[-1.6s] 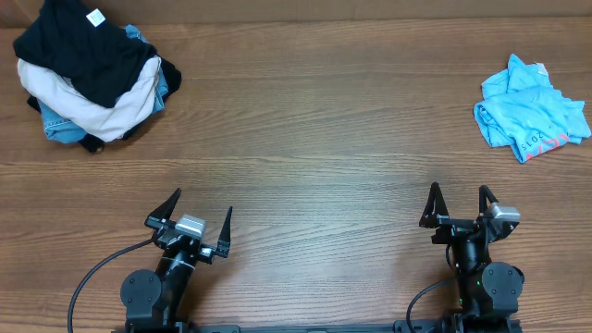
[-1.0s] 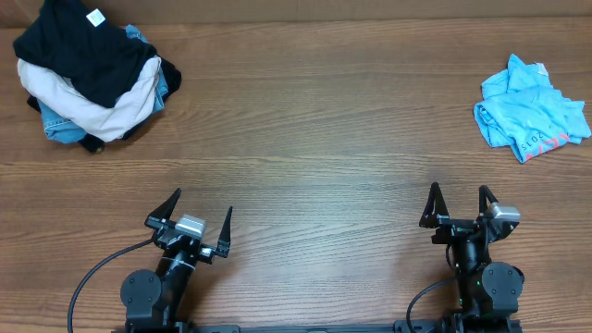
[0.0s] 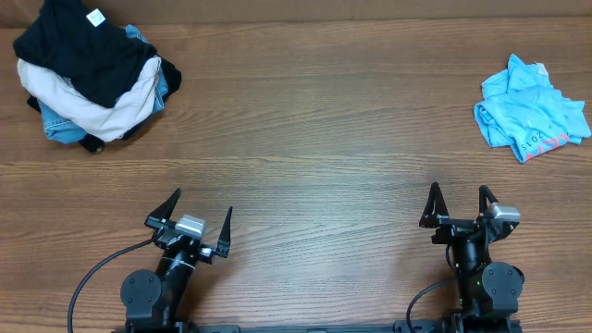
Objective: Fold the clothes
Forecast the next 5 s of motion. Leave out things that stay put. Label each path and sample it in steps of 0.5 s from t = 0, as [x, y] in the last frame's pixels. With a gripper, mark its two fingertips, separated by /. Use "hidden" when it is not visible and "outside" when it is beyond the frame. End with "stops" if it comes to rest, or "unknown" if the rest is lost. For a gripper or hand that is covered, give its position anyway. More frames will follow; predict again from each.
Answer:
light blue printed T-shirt: [529, 111] [529, 111] [529, 111] [529, 111] [529, 111] [529, 111] [529, 111] [529, 111] [528, 111] [465, 106] [319, 147]
robot's right gripper: [431, 185]/[478, 187] [431, 185]/[478, 187] [431, 185]/[478, 187] [431, 185]/[478, 187] [428, 184]/[474, 184] [447, 145]/[503, 143] [491, 95]/[530, 113] [495, 106]/[523, 119] [499, 124]/[507, 128] [498, 83]/[498, 83] [319, 128]/[319, 128]

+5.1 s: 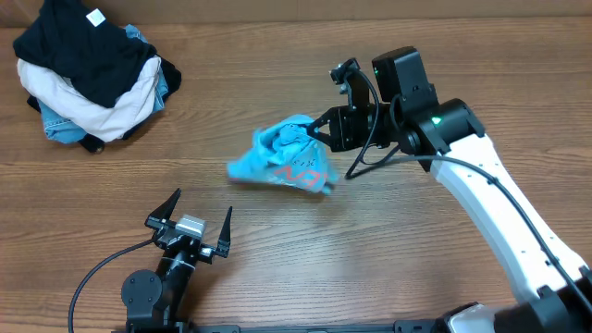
light blue printed T-shirt: [287, 158] [299, 186] [302, 191] [302, 191] [302, 191] [302, 191] [312, 179] [320, 169] stops
robot's left gripper: [181, 191]/[230, 207] [181, 191]/[230, 207] [181, 191]/[230, 207] [181, 191]/[230, 207] [181, 191]/[230, 207] [181, 191]/[230, 207] [181, 191]/[230, 207] [181, 191]/[230, 207] [181, 191]/[230, 207] [229, 202]/[267, 251] [240, 193]/[271, 228]
robot's right gripper: [309, 132]/[309, 132] [328, 116]/[363, 112] [325, 198]/[362, 203] [302, 242]/[339, 237] [301, 249]/[336, 242] [310, 244]/[335, 236] [315, 168]/[318, 168] [329, 113]/[333, 113] [325, 117]/[332, 116] [323, 116]/[331, 114] [317, 107]/[325, 105]

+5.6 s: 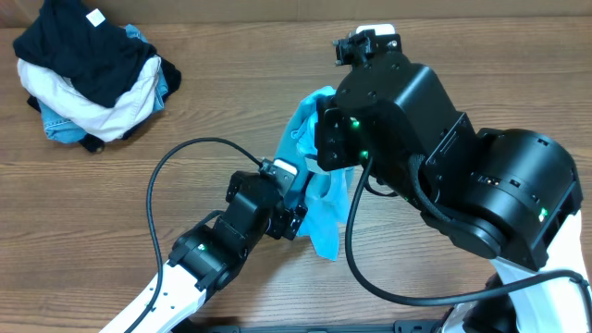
light blue printed T-shirt: [316, 171] [320, 166] [316, 148] [325, 145] [326, 143] stops
robot's left gripper: [257, 176]/[300, 198] [288, 192]/[288, 192] [235, 181]/[235, 181] [184, 149]/[184, 149] [229, 92]/[229, 92] [208, 110]/[258, 118] [197, 224]/[250, 219] [233, 253]/[273, 235] [233, 235]/[263, 225] [248, 230]/[248, 230] [247, 230]/[249, 230]
robot's right gripper: [318, 108]/[327, 107] [333, 95]/[341, 94] [389, 68]/[397, 69] [421, 69]/[429, 71] [440, 38]/[447, 41] [418, 51]/[468, 71] [436, 97]/[491, 123] [432, 112]/[485, 138] [415, 145]/[463, 167] [398, 198]/[440, 221] [377, 219]/[406, 236]

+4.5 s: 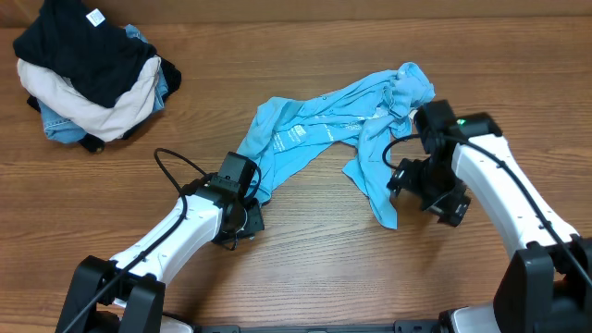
light blue printed T-shirt: [327, 141] [327, 141] [329, 142] [332, 156] [331, 160] [327, 151] [327, 128] [329, 94] [330, 80] stops
robot's left gripper: [248, 230]/[248, 230] [247, 230]/[249, 230] [246, 235]/[246, 235] [218, 194]/[218, 194] [150, 183]/[150, 183] [118, 160]/[118, 160] outside [173, 73]/[173, 73] [203, 120]/[246, 109] [219, 160]/[248, 142] [236, 154]/[237, 153]
robot's right gripper: [398, 198]/[440, 221] [377, 219]/[406, 236] [390, 225]/[390, 226] [424, 156]/[424, 156] [495, 116]/[495, 116] [516, 80]/[517, 80] outside [483, 44]/[483, 45] [480, 51]/[481, 52] stops

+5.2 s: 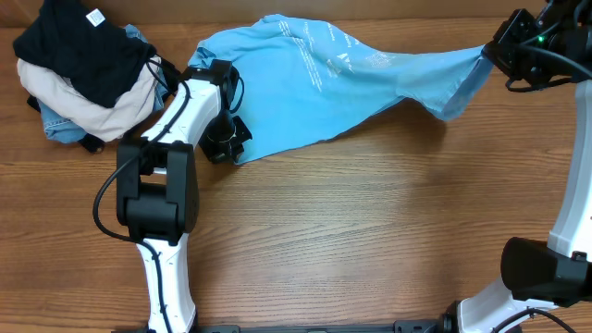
light blue printed T-shirt: [328, 82] [359, 139] [375, 147] [368, 40] [324, 109] [326, 111] [326, 111] [322, 122] [316, 127] stops
robot's left gripper: [234, 161]/[234, 161] [204, 118]/[204, 118] [200, 16]/[200, 16] outside [222, 118]/[224, 118] [251, 161]/[283, 158] [259, 197]/[259, 197] [248, 225]/[249, 225] [176, 228]/[176, 228] [193, 219]/[193, 219] [218, 205]/[218, 205]
robot's right gripper: [481, 54]/[481, 54] [524, 81]/[524, 81] outside outside [476, 111]/[485, 118] [472, 124]/[505, 144] [472, 122]/[502, 140] [464, 120]/[494, 137] [453, 126]/[483, 144] [450, 164]/[453, 166] [440, 189]/[443, 192]

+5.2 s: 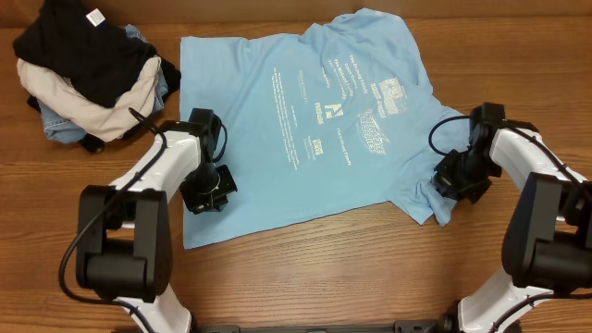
light blue printed T-shirt: [314, 128] [324, 132] [327, 133] [327, 133] [327, 134] [331, 143] [339, 159] [342, 166] [342, 166] [342, 166] [350, 166]
robot's left gripper: [220, 210]/[220, 210] [208, 215]/[208, 215] [201, 225]/[201, 225] [211, 209]/[211, 209] [213, 203]/[213, 203] [220, 217]/[220, 217] [219, 257]/[219, 257] [207, 184]/[235, 172] [224, 159]/[256, 149] stops
robot's right gripper: [441, 192]/[445, 196] [474, 202]/[478, 207] [504, 219]/[504, 219] [450, 161]/[458, 168] [446, 169]/[454, 175] [456, 193]/[462, 198] [505, 224]/[508, 227] [507, 104]/[537, 141] [424, 93]/[432, 97] [434, 107]/[438, 109] [456, 99]/[482, 111]

